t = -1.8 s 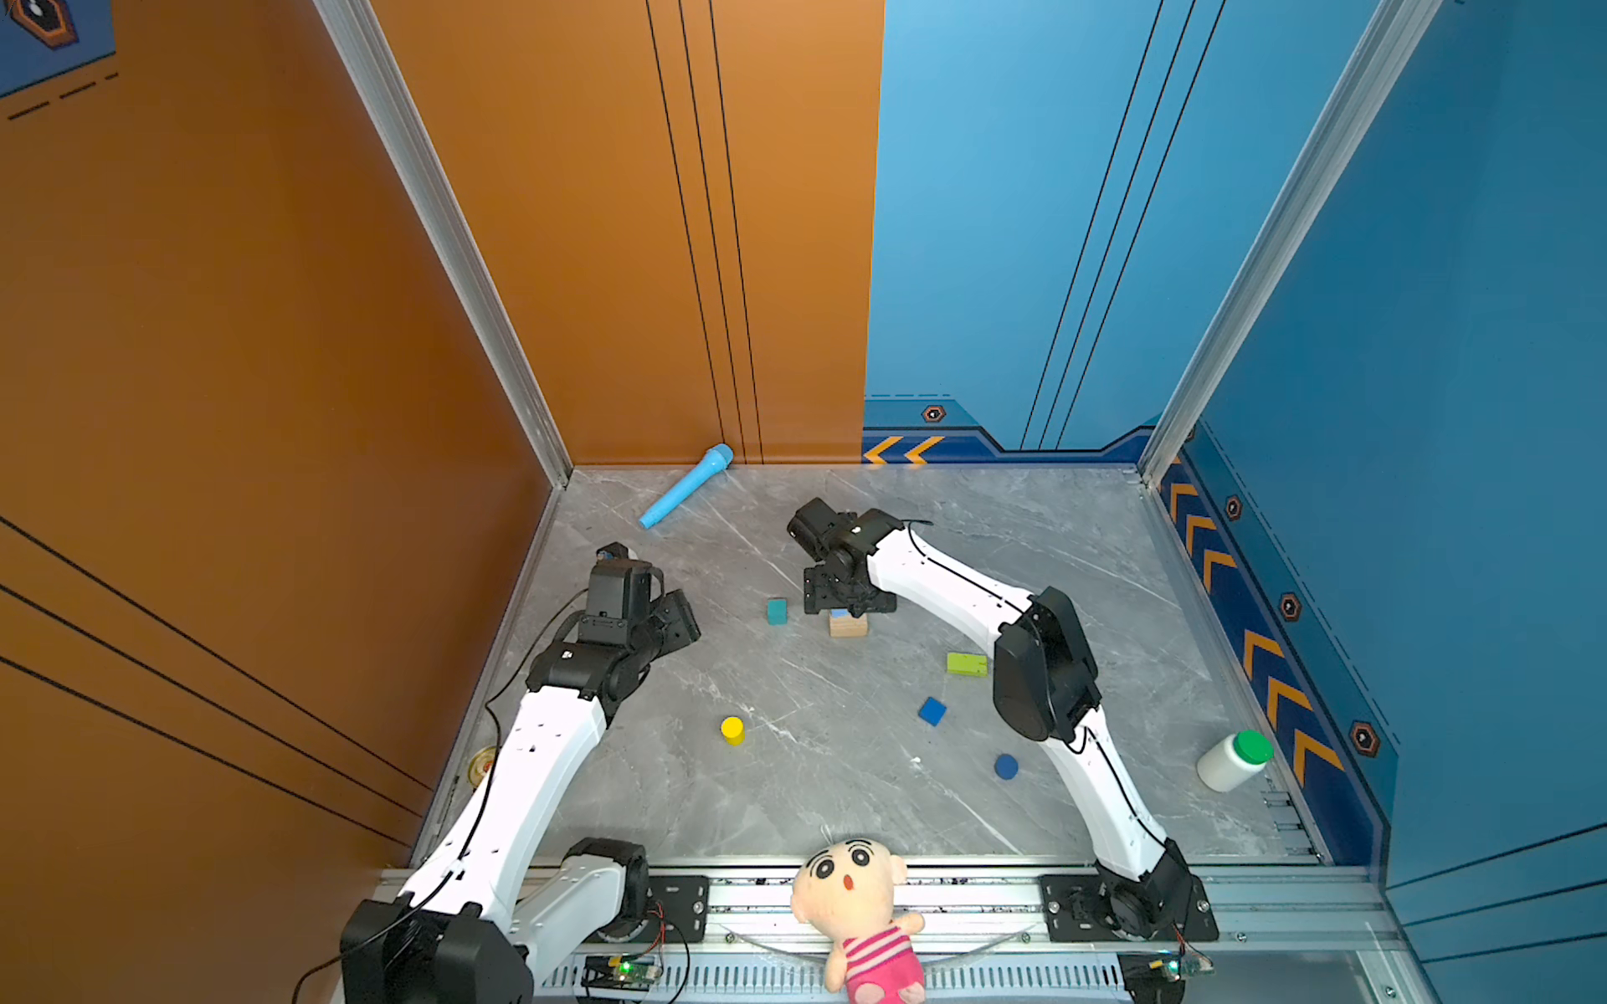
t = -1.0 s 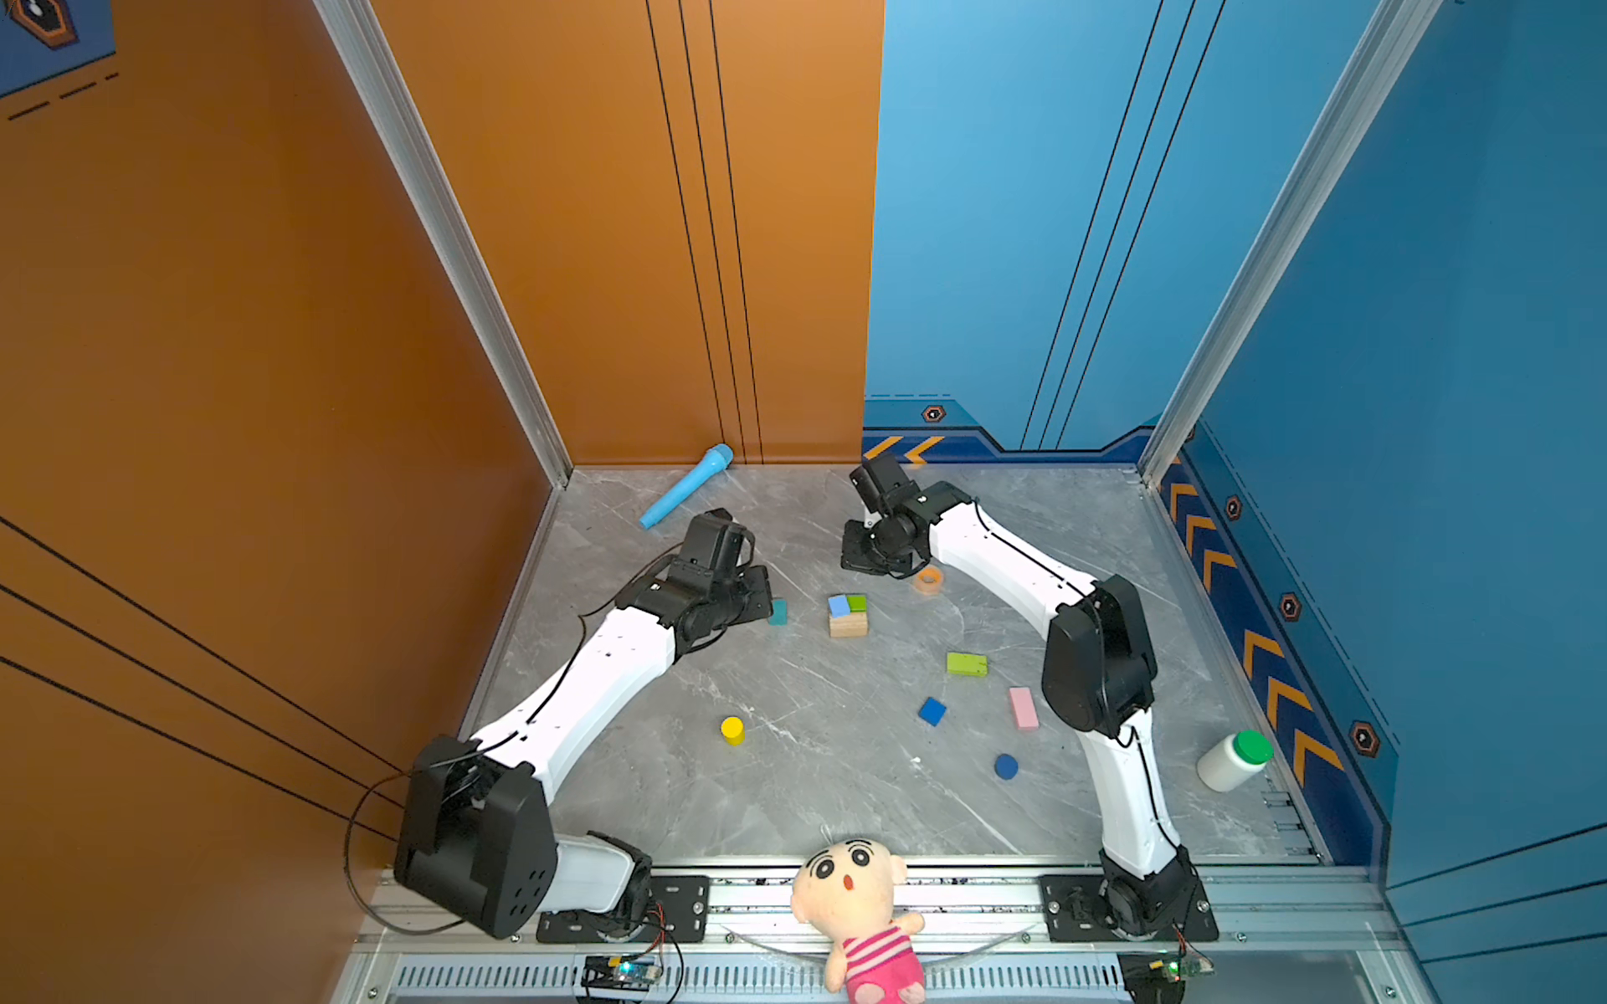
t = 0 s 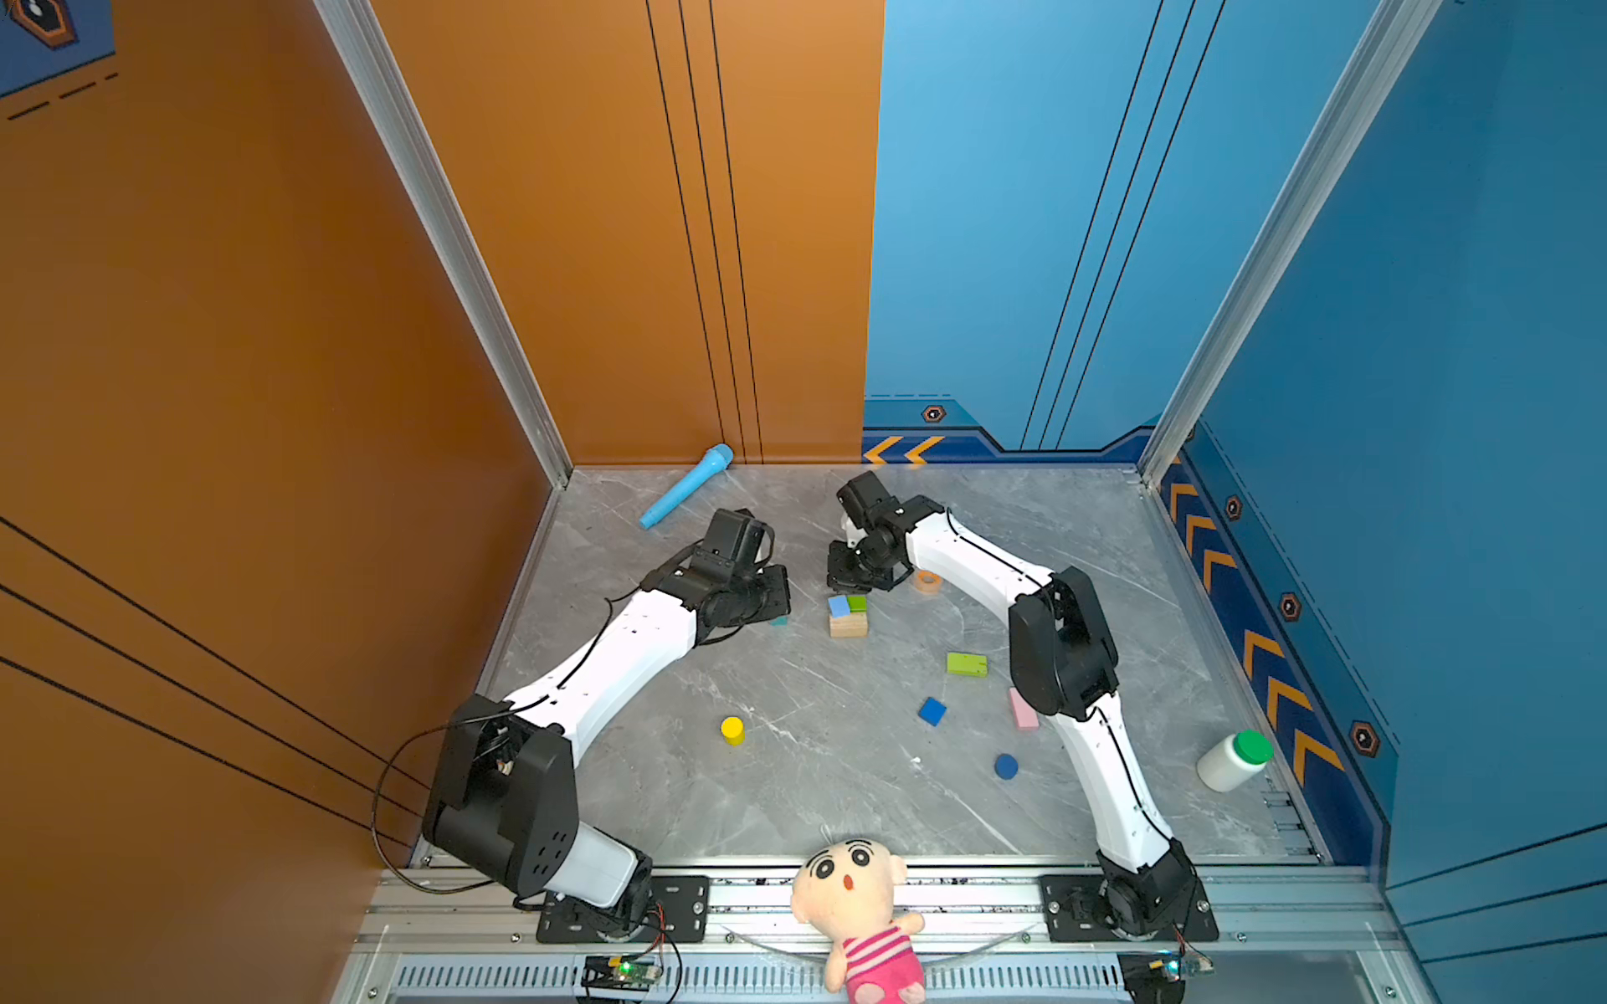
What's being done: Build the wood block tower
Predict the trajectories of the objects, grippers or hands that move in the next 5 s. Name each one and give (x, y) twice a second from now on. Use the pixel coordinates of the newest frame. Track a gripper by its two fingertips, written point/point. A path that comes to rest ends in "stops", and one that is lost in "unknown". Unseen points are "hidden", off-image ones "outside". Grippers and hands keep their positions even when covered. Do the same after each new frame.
robot's left gripper: (779, 597)/(779, 597) (780, 597)/(780, 597) (783, 597)/(784, 597) (802, 592)/(802, 592) (816, 598)/(816, 598) (818, 608)/(819, 608) stops

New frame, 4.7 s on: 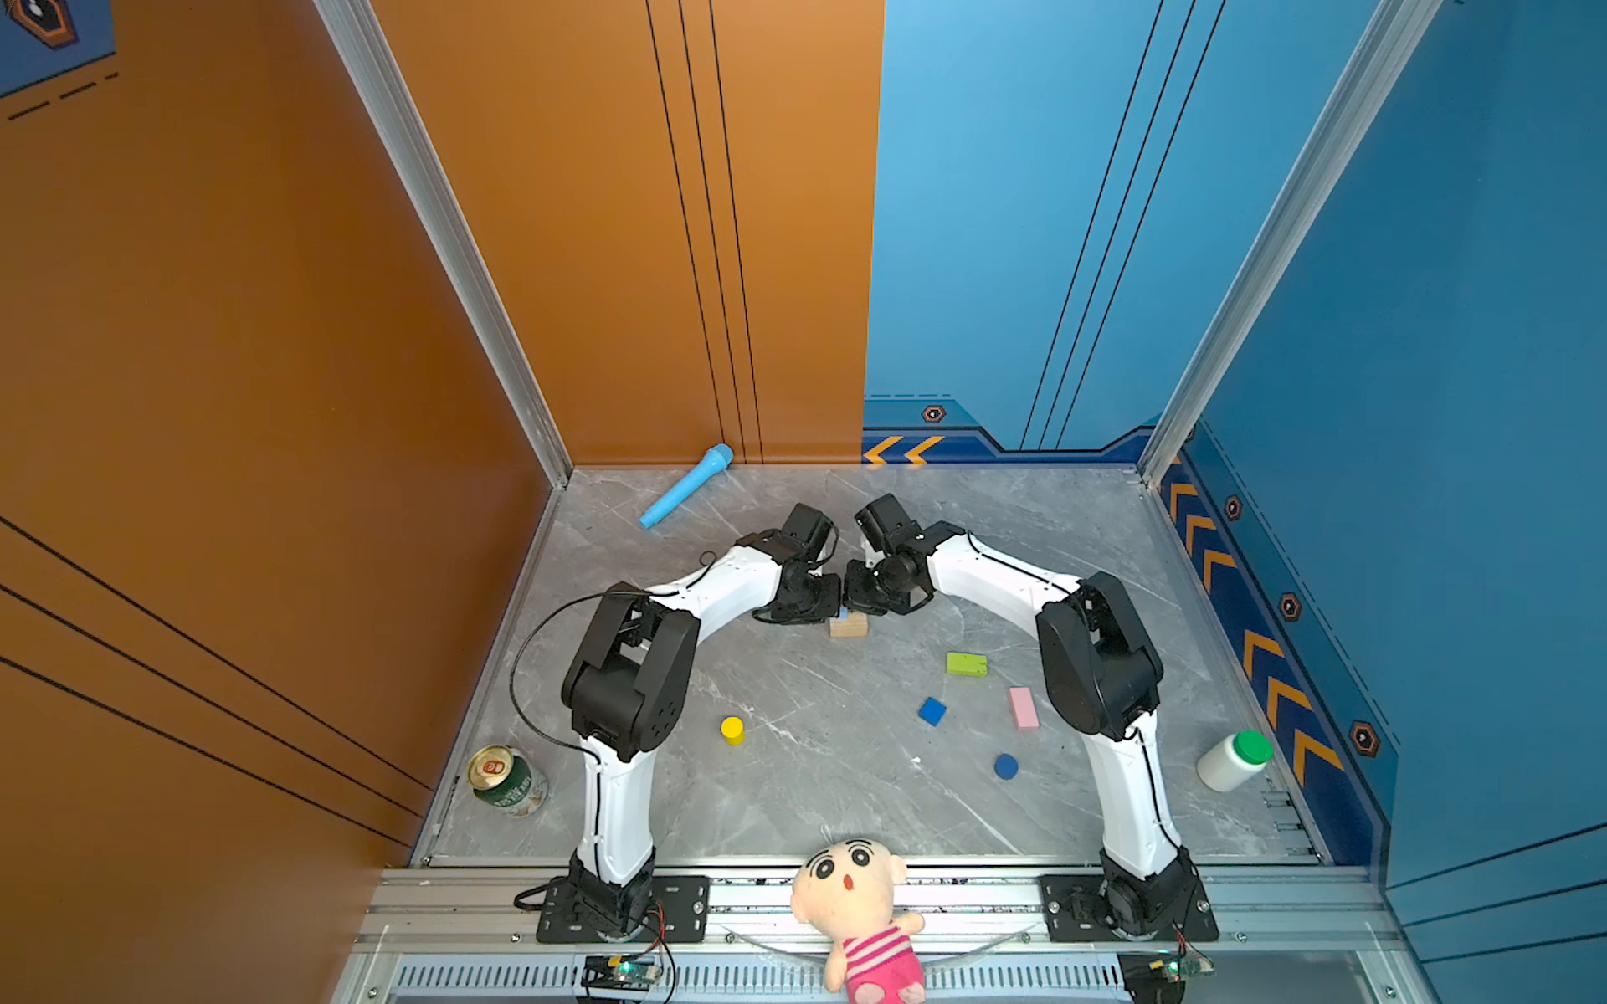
robot's left gripper: (828, 615)/(828, 615) (827, 617)/(828, 617) (826, 617)/(826, 617) (828, 586)/(829, 586) (906, 644)/(928, 659) (919, 696)/(948, 722) (919, 704)/(941, 723) (923, 706)/(938, 718) (912, 690)/(927, 701) (863, 622)/(881, 625) (853, 604)/(870, 605)
robot's right gripper: (850, 606)/(851, 606) (850, 606)/(851, 606) (852, 607)/(853, 607) (893, 591)/(895, 591) (974, 598)/(988, 604) (1002, 621)/(1026, 634) (1009, 625)/(1033, 638) (1008, 623)/(1032, 636) (1005, 623)/(1029, 637) (991, 627)/(1014, 640) (981, 623)/(1003, 635)

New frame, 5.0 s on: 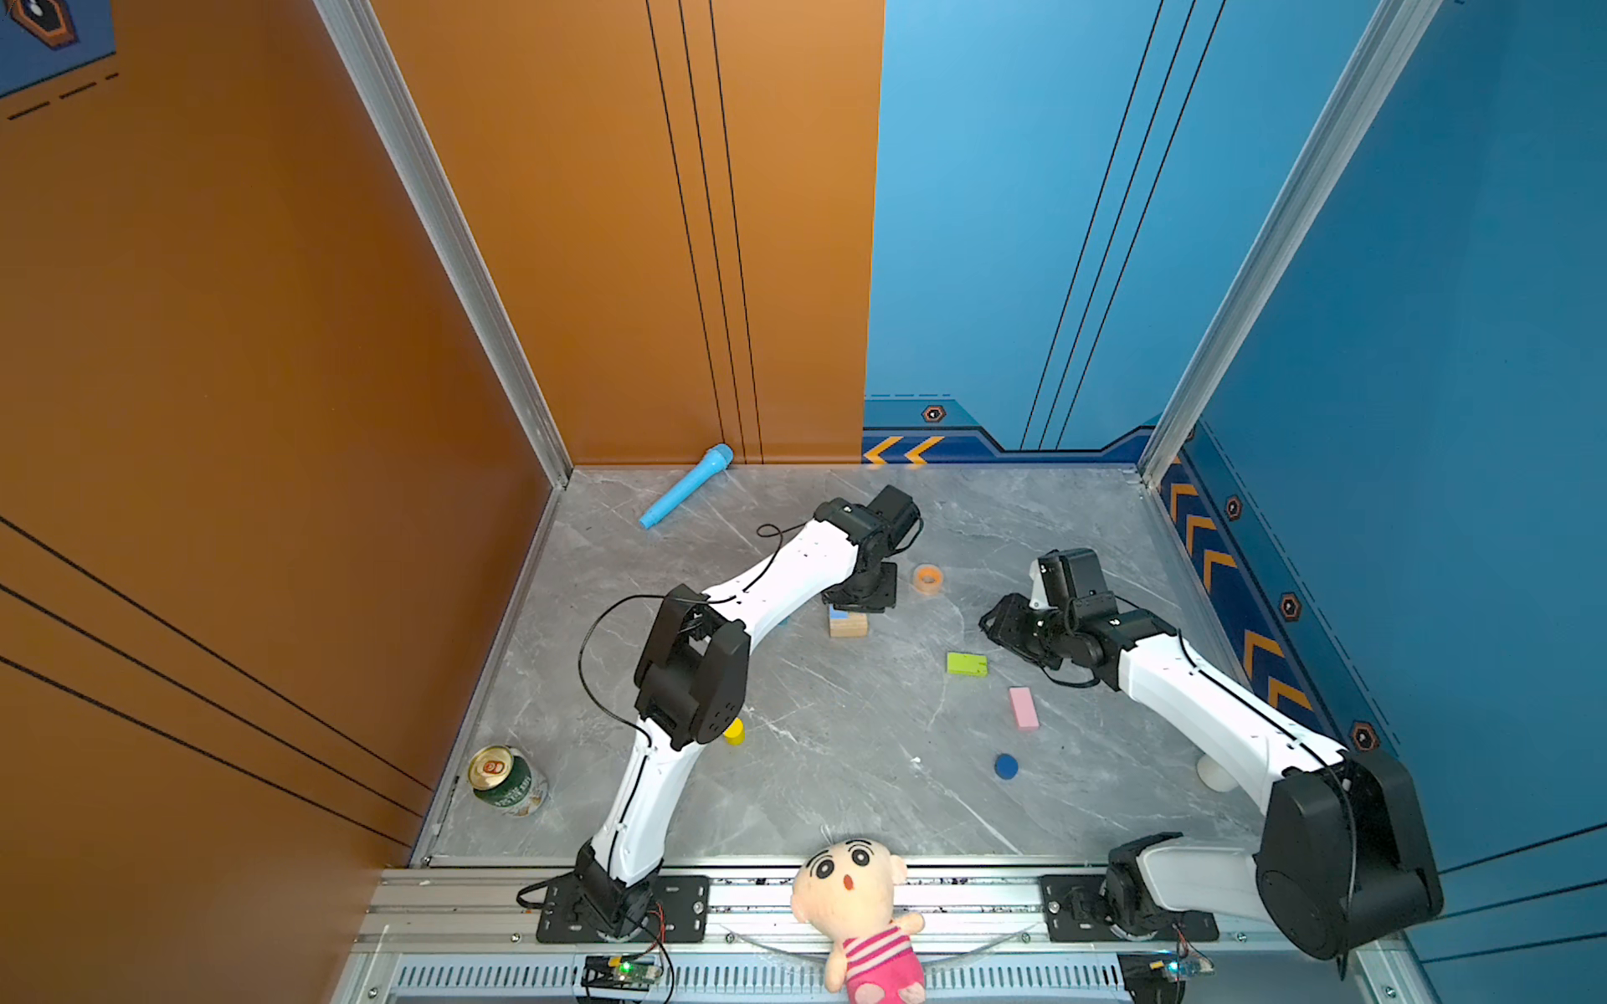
robot's left gripper: (853, 604)/(870, 605) (848, 606)/(864, 606) (849, 607)/(865, 606) (849, 607)/(865, 606) (849, 607)/(865, 606) (847, 607)/(867, 606) (847, 606)/(868, 605) (851, 582)/(873, 582) (799, 568)/(817, 568) (818, 589)/(834, 588) (824, 602)/(837, 600)
robot's right gripper: (981, 623)/(1003, 635) (977, 622)/(998, 635) (976, 623)/(997, 635) (975, 622)/(997, 635) (975, 622)/(996, 635) (975, 622)/(996, 635) (975, 622)/(997, 635) (958, 608)/(980, 620) (897, 606)/(920, 615) (868, 596)/(889, 605) (858, 592)/(876, 600)

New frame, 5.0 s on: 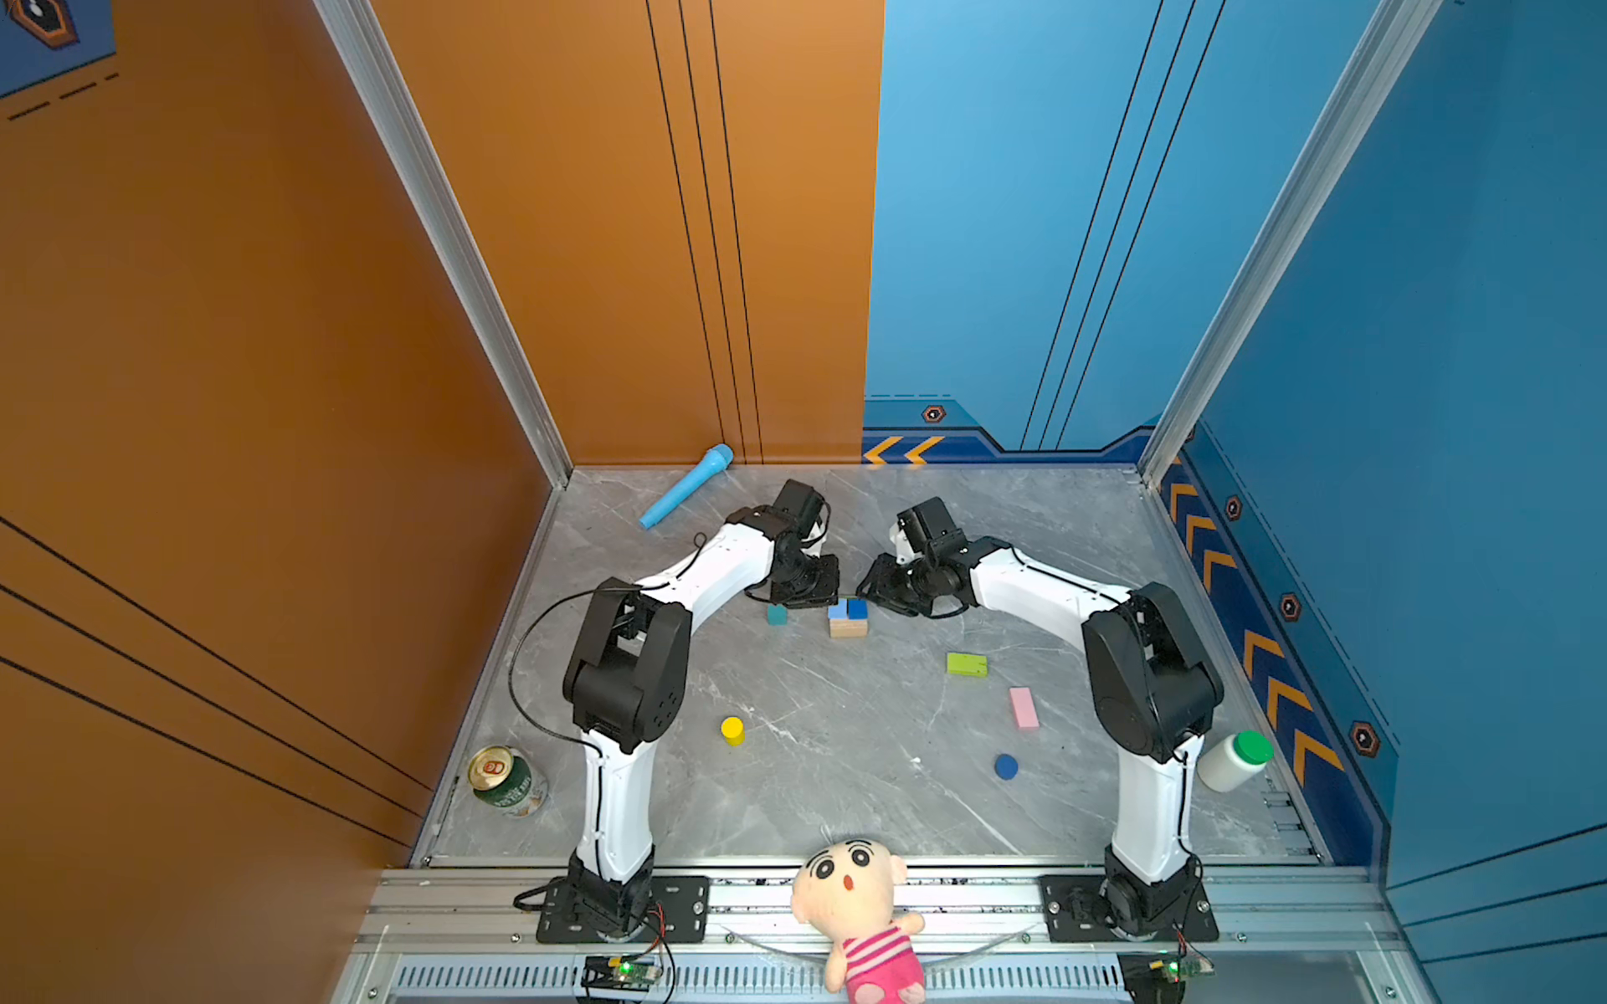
robot's right gripper: (858, 592)/(876, 600) (856, 597)/(871, 604) (856, 598)/(870, 604) (855, 599)/(869, 604) (854, 599)/(869, 605) (853, 604)/(867, 610) (853, 604)/(867, 610) (851, 601)/(866, 607) (849, 599)/(870, 607) (855, 593)/(885, 606) (904, 587)/(941, 599)

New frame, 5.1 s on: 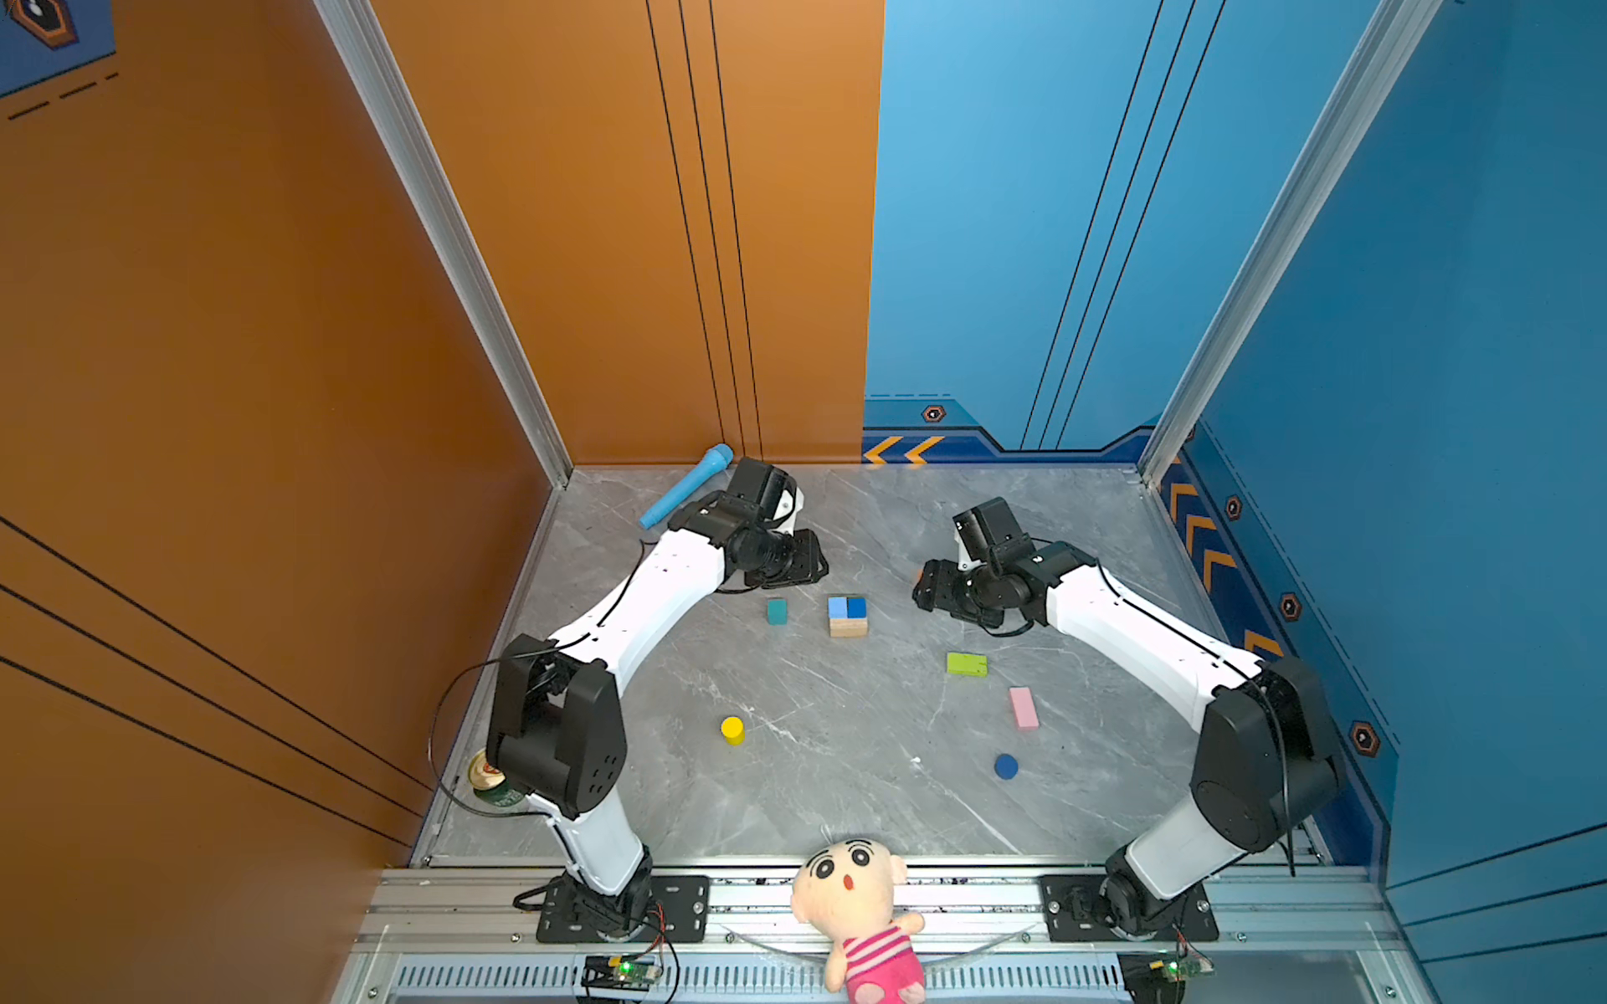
robot's left gripper: (803, 573)/(827, 570) (751, 591)/(775, 586) (734, 598)/(758, 592) (734, 597)/(757, 591) (736, 598)/(758, 593) (737, 599)/(760, 593) (737, 599)/(760, 593) (736, 602)/(758, 596) stops
robot's right gripper: (915, 595)/(956, 607) (944, 636)/(999, 645) (938, 659)/(994, 664) (939, 658)/(993, 665) (943, 662)/(989, 669) (947, 665)/(989, 672) (949, 666)/(985, 671) (890, 612)/(926, 613) (835, 610)/(870, 608) stops

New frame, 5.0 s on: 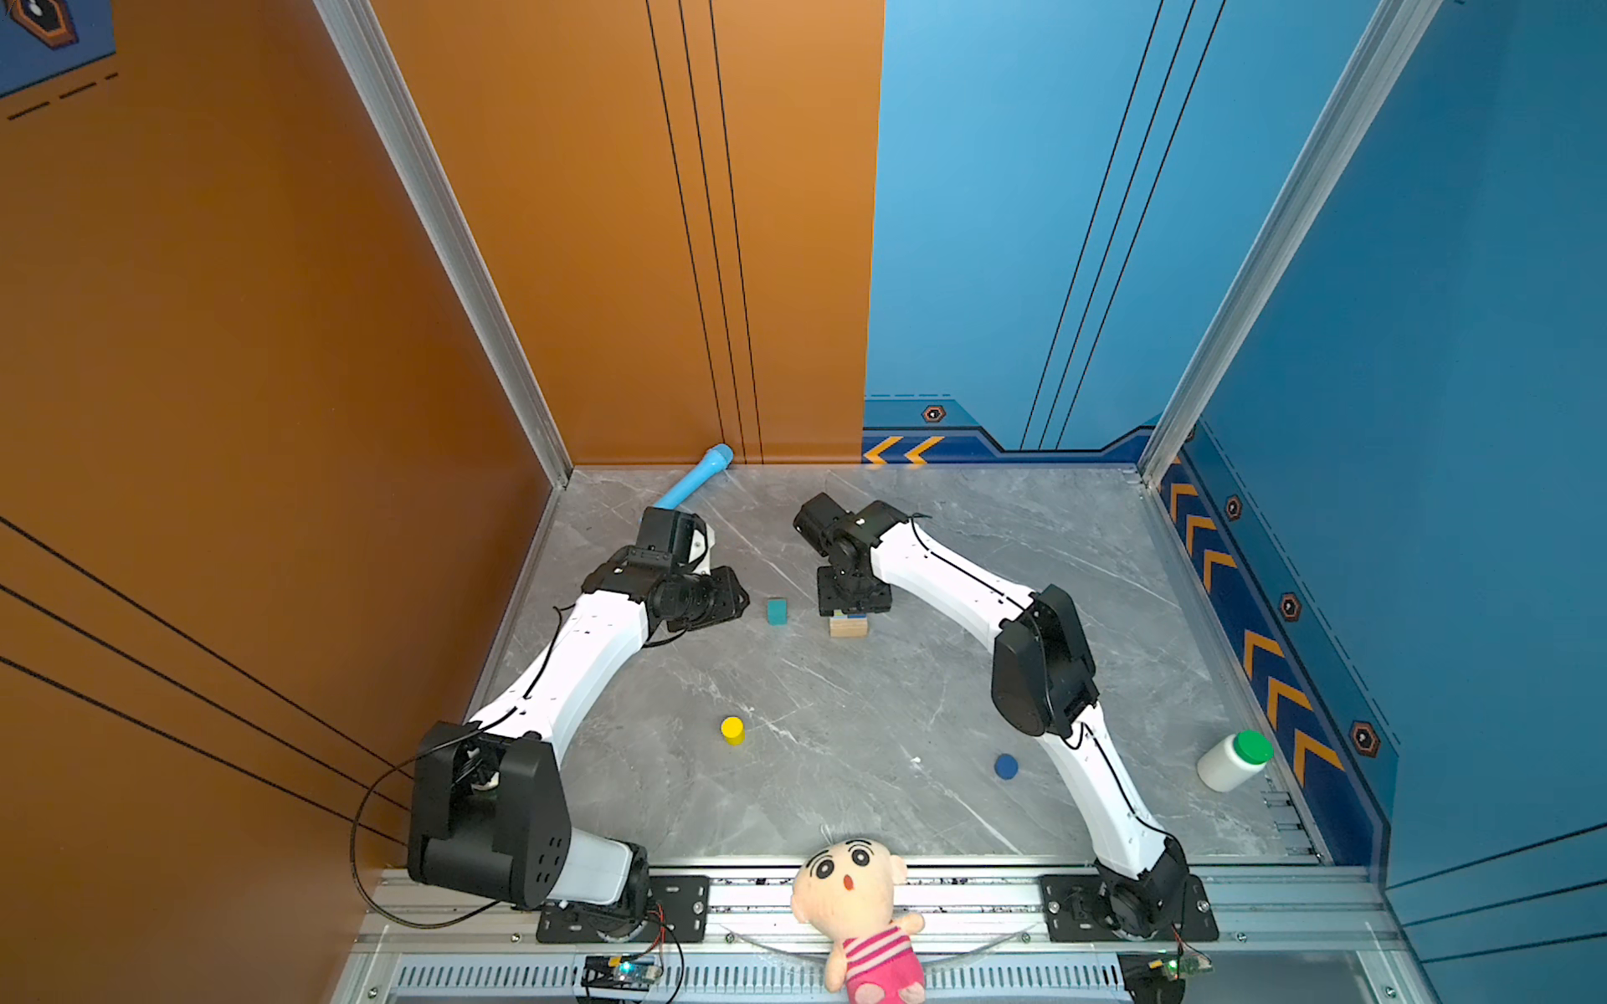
robot's right gripper: (833, 609)/(868, 606) (832, 605)/(867, 602) (832, 606)/(867, 603) (832, 606)/(867, 603) (830, 608)/(869, 605) (825, 608)/(875, 605) (823, 593)/(882, 590) (965, 609)/(999, 614) (1055, 712)/(1056, 712) (1046, 728)/(1047, 729) (1005, 713)/(1006, 714)

